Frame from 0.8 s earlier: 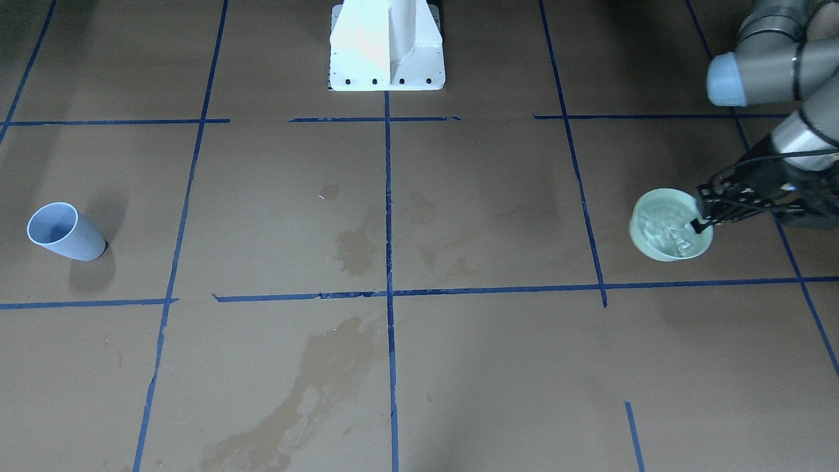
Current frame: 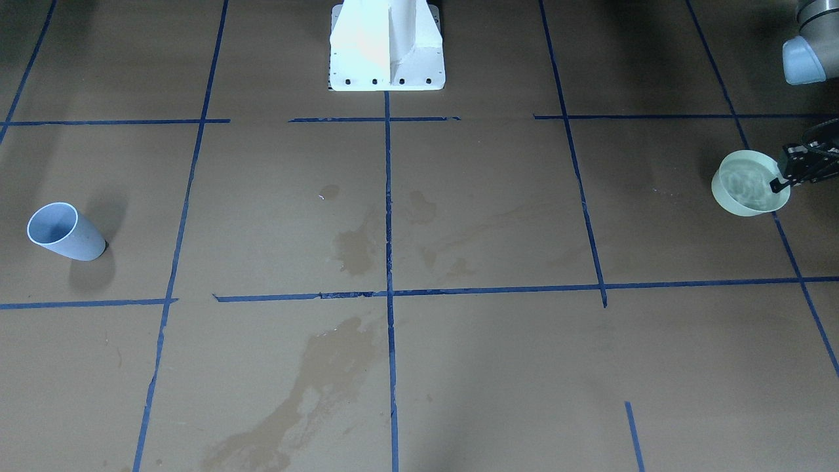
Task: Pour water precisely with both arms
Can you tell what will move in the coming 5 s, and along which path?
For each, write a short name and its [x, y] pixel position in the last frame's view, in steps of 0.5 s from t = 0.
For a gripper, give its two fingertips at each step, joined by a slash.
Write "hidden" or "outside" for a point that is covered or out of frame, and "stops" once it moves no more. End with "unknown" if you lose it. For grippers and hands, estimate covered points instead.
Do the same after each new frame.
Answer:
pale green bowl: [750, 184] [740, 193] [728, 200] [710, 203] [691, 206] stops
robot's left gripper: [773, 191]/[771, 191] [772, 200]/[771, 200] [742, 207]/[741, 206] [717, 209]/[716, 209] [709, 210]/[708, 210] [711, 212]/[706, 211] [739, 213]/[702, 206] [811, 207]/[767, 197] outside outside outside

